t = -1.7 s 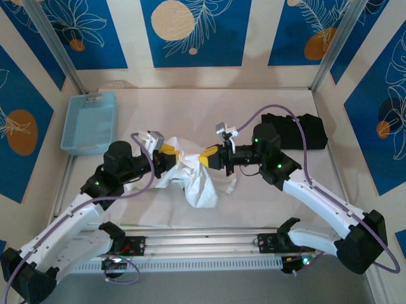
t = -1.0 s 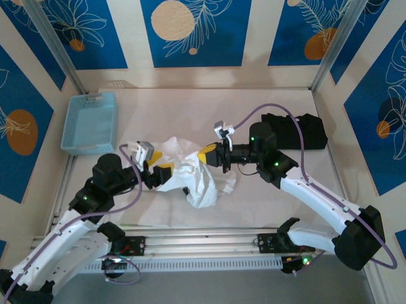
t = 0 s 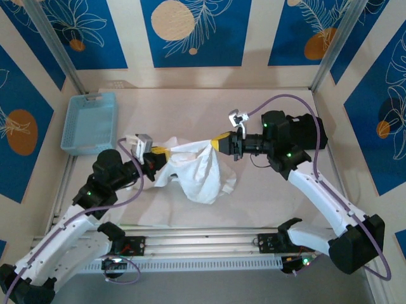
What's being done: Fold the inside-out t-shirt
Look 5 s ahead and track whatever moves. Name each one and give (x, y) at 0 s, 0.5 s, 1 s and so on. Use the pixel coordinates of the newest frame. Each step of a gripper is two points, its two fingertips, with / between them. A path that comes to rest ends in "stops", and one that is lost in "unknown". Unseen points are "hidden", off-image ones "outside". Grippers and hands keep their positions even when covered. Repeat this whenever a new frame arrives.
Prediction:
robot's left gripper: (168, 150)/(168, 150) (175, 151)/(175, 151) (176, 151)/(176, 151) (167, 148)/(167, 148) (170, 152)/(170, 152) (172, 155)/(174, 156) (170, 152)/(180, 161) (187, 154)/(190, 161) (189, 162)/(189, 162) (189, 156)/(189, 156) (186, 153)/(186, 153)
robot's right gripper: (212, 142)/(212, 142) (201, 153)/(206, 150) (195, 163)/(199, 160) (206, 154)/(206, 154) (201, 158)/(201, 158) (202, 158)/(202, 158) (204, 160)/(204, 160) (204, 160)/(204, 160) (210, 151)/(213, 149) (204, 178)/(209, 169) (200, 170)/(200, 170)

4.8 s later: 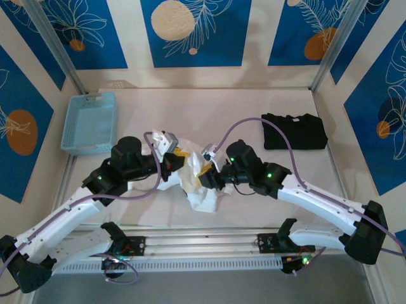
robot's left gripper: (188, 154)/(188, 154) (181, 155)/(181, 155) (175, 160)/(180, 166) (168, 169)/(177, 180) (178, 170)/(186, 182) (184, 163)/(184, 163) (193, 168)/(193, 168) stops
robot's right gripper: (198, 177)/(201, 173) (206, 164)/(206, 164) (205, 164)/(205, 164) (206, 159)/(206, 159) (205, 156)/(205, 156) (207, 156)/(207, 156) (212, 166)/(218, 163) (211, 173)/(219, 167) (208, 172)/(215, 173) (204, 176)/(210, 177) (203, 171)/(206, 172)

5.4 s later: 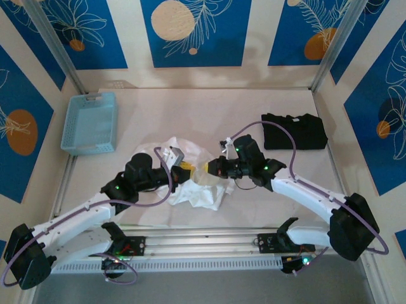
white printed t-shirt: (185, 172) (185, 172) (195, 164) (207, 159) (213, 160) (213, 158) (216, 156) (213, 158) stops
robot's left gripper: (194, 168)/(194, 168) (194, 167)/(194, 167) (181, 155)/(192, 165) (130, 159)/(146, 155) (145, 171)/(157, 166) (156, 162)/(156, 162) (138, 155)/(149, 153) (167, 180)/(179, 181) (174, 172)/(174, 172) (166, 182)/(176, 184) (163, 171)/(174, 169)
robot's right gripper: (206, 168)/(206, 168) (217, 162)/(217, 162) (231, 138)/(231, 138) (267, 108)/(267, 108) (255, 120)/(255, 120) (264, 112)/(264, 112) (270, 106)/(270, 106) (257, 113)/(257, 113) (264, 116)/(264, 116) (269, 124)/(269, 124) (268, 124)/(268, 124)

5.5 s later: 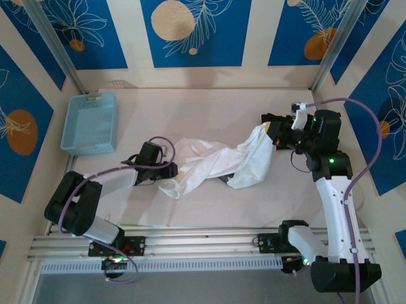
white printed t-shirt: (213, 161) (213, 160) (214, 134) (213, 120) (213, 107) (209, 113) (204, 137) (212, 117) (207, 113) (209, 132) (211, 138)
robot's left gripper: (169, 172)/(176, 171) (165, 147)/(165, 147) (120, 90)/(120, 90) (104, 80)/(104, 80) (114, 49)/(114, 49) (78, 63)/(78, 63) (66, 64)/(66, 64) (105, 73)/(105, 73) (70, 66)/(70, 66) (68, 52)/(68, 52) (117, 62)/(117, 62)
robot's right gripper: (267, 125)/(267, 125) (277, 119)/(277, 119) (310, 86)/(310, 86) (325, 71)/(325, 71) (323, 46)/(323, 46) (330, 59)/(330, 59) (348, 60)/(348, 60) (312, 44)/(312, 44) (338, 50)/(338, 50) (352, 48)/(352, 48) (289, 29)/(289, 29)

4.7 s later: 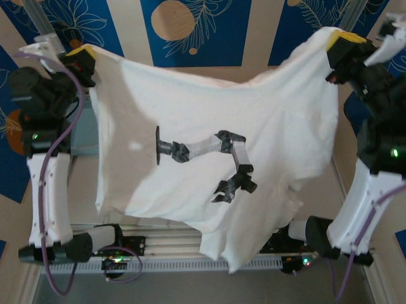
white printed t-shirt: (214, 143) (209, 135) (209, 141) (209, 141) (209, 141) (209, 141) (210, 143) stops
robot's left gripper: (88, 48)/(88, 48) (126, 76)/(130, 75) (131, 118)/(141, 111) (136, 167)/(148, 162) (138, 174)/(149, 171) (144, 171)/(146, 170) (153, 170)/(153, 170) (147, 173)/(149, 173) (133, 177)/(138, 175) (143, 186)/(153, 181) (149, 187)/(157, 183)
robot's right gripper: (336, 33)/(336, 33) (261, 39)/(262, 39) (236, 98)/(245, 98) (219, 176)/(229, 174) (224, 192)/(235, 189) (209, 186)/(220, 184) (169, 187)/(178, 179) (162, 181)/(162, 181) stops

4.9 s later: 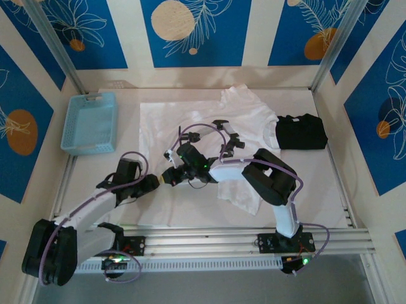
robot's left gripper: (148, 187)/(157, 183) (149, 184)/(158, 180) (151, 184)/(155, 182) (146, 180)/(146, 180) (141, 164)/(141, 164) (154, 161)/(154, 161) (146, 164)/(146, 164) (142, 170)/(149, 166) (142, 184)/(151, 179) (149, 184)/(154, 180) (150, 175)/(153, 173)
robot's right gripper: (162, 178)/(162, 178) (162, 178)/(162, 178) (162, 179)/(162, 179) (164, 177)/(164, 177) (164, 174)/(164, 174) (165, 168)/(165, 168) (169, 172)/(169, 172) (164, 168)/(164, 168) stops

